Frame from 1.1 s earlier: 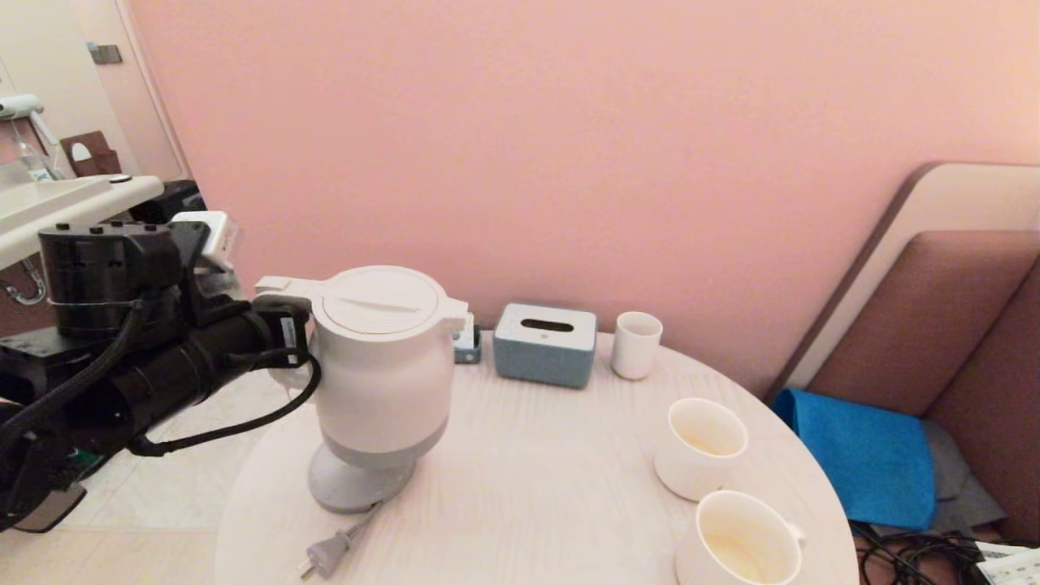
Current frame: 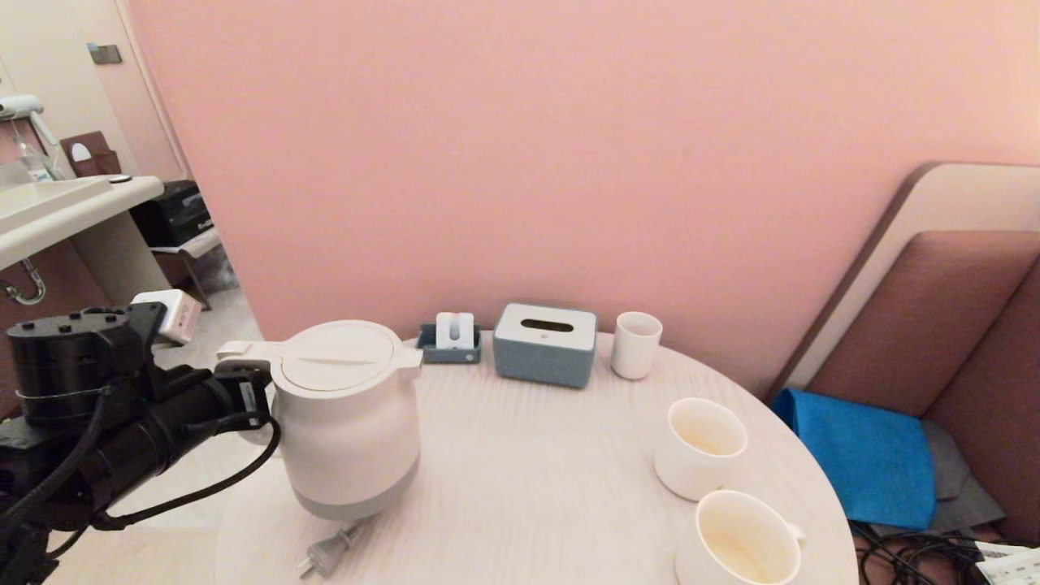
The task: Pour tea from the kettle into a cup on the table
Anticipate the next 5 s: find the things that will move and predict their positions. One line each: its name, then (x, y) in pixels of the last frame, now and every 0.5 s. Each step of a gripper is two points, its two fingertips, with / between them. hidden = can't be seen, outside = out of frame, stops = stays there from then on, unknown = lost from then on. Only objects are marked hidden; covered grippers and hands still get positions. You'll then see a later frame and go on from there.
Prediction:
robot's left gripper: (251, 357)/(267, 355) (253, 356)/(269, 354) (257, 371)/(272, 369) (262, 380)/(276, 378) (260, 386)/(274, 385) (243, 390)/(288, 387) (228, 397)/(294, 392) (221, 414)/(295, 409) (206, 423)/(287, 418) (177, 446)/(267, 444) (116, 487)/(223, 499)

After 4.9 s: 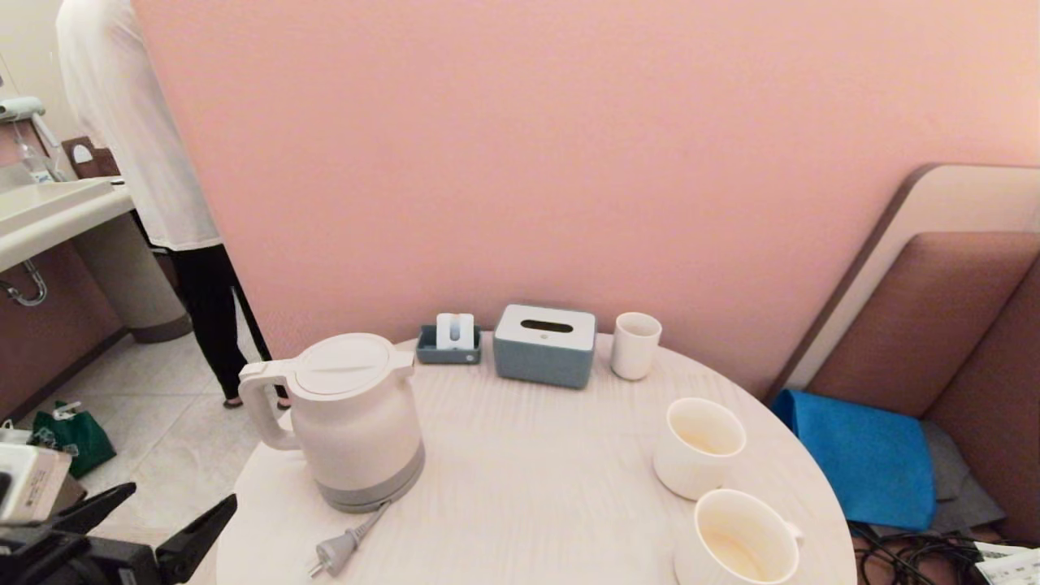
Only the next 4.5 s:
robot's left gripper: (128, 478)/(231, 487) (0, 549)/(134, 581) outside outside outside outside outside outside stops

